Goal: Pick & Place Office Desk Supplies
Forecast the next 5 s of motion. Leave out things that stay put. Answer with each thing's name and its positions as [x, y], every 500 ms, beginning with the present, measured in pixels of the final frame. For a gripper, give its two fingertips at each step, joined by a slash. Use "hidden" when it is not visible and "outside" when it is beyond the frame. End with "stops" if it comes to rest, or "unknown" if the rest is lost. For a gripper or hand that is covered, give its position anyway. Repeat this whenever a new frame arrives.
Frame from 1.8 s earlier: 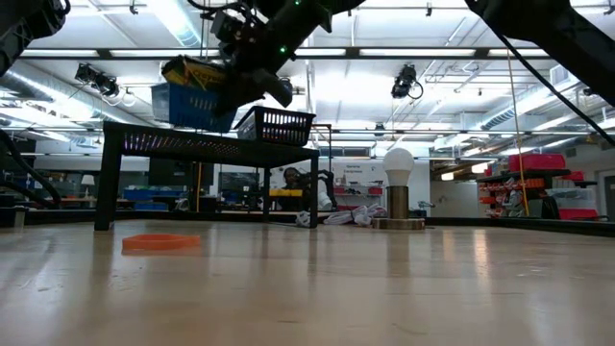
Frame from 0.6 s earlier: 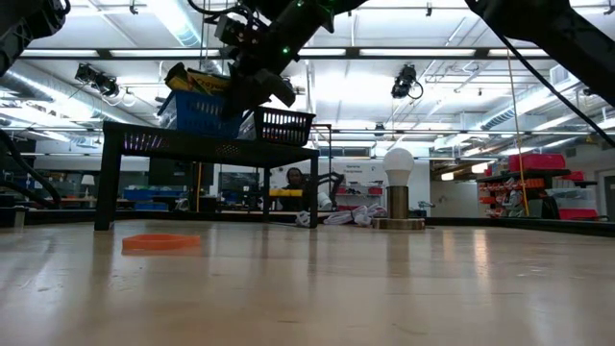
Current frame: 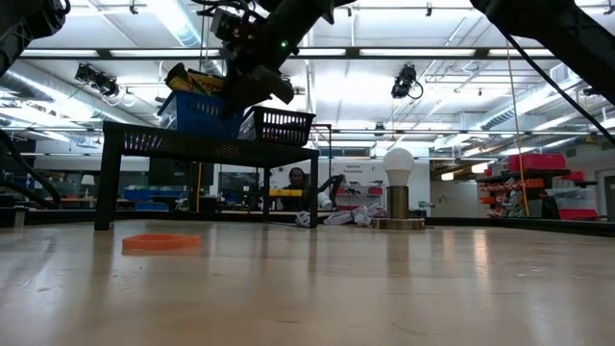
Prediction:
left gripper: outside outside outside outside outside outside outside [158, 79]/[155, 74] [164, 104]/[161, 100] [163, 120]/[161, 116] [161, 125]/[159, 121]
right gripper: [223, 118]/[219, 110] [219, 85]/[211, 75] outside outside outside outside outside outside outside outside outside

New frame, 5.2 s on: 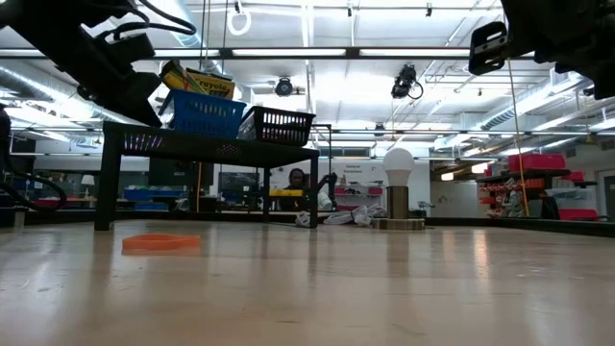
blue plastic basket: [202, 113] [203, 113] [210, 114] [215, 115] [219, 115] [215, 115] stops
yellow Crayola box: [209, 90] [209, 90] [214, 91] [219, 92] [223, 92] [218, 92] stops
slim yellow and green box: [185, 85] [185, 85] [192, 86] [196, 86] [200, 86] [195, 86] stops
left gripper: [160, 126]/[159, 122] [163, 126]/[161, 122] [171, 127]/[169, 123] [177, 129]/[175, 125] [180, 132]/[178, 128] [161, 132]/[160, 128] outside outside outside [142, 133]/[154, 125] [137, 190]/[151, 184]

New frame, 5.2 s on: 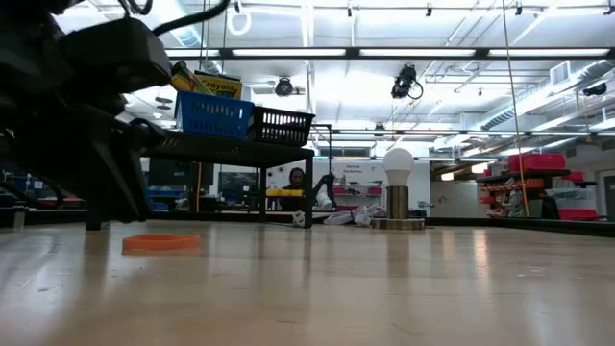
orange rubber band: [161, 241] [161, 241] [162, 241] [60, 107] hidden hidden [129, 43] hidden [301, 73] [279, 120] [277, 130]
left gripper: [135, 222]/[150, 217] [127, 249]/[151, 238] [151, 247]/[161, 240] [35, 102]/[48, 95] outside outside [130, 16]/[136, 13] outside [312, 65]/[317, 63] [283, 112]/[288, 110] [278, 119]/[287, 116]

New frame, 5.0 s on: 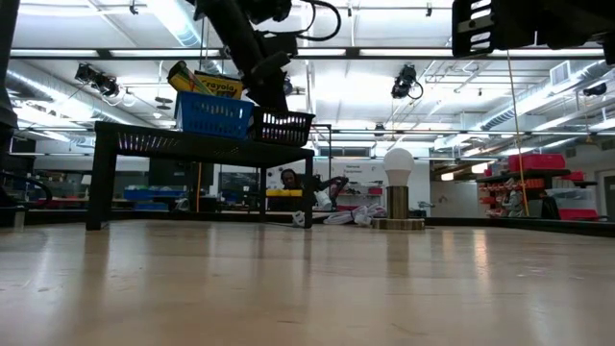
left gripper: [278, 119]/[287, 116] [218, 15]/[257, 18] [117, 27]/[126, 22] outside outside outside outside outside outside outside outside

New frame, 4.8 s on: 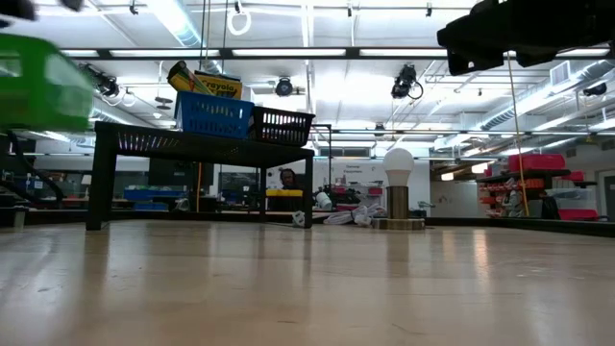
green plastic basket: [24, 83] [81, 46] [109, 12] [81, 34] [64, 57] [66, 52] [69, 44] [84, 61] [121, 73] [119, 68] [108, 66]
left gripper: outside [71, 79]/[77, 71] outside outside outside [18, 31]/[29, 27] [42, 52]/[49, 47] [74, 85]/[79, 79] [111, 96]/[114, 91] [111, 86]/[115, 82] [95, 83]/[100, 78]

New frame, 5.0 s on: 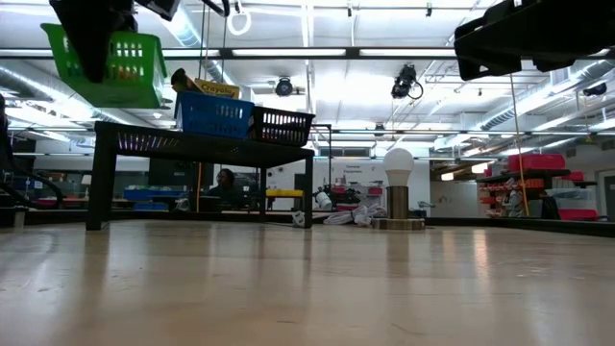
green plastic basket: [108, 66] [99, 79] [109, 89] [118, 99] [125, 106] stops
left gripper: [95, 83]/[100, 78] [86, 96]/[91, 91] [97, 107]/[102, 102] [108, 118]/[112, 113] [117, 123]/[121, 119] [118, 123]/[122, 118] [116, 119]/[127, 114] [128, 95]/[137, 88] [94, 82]/[96, 74] [48, 74]/[43, 65] [27, 92]/[18, 85]

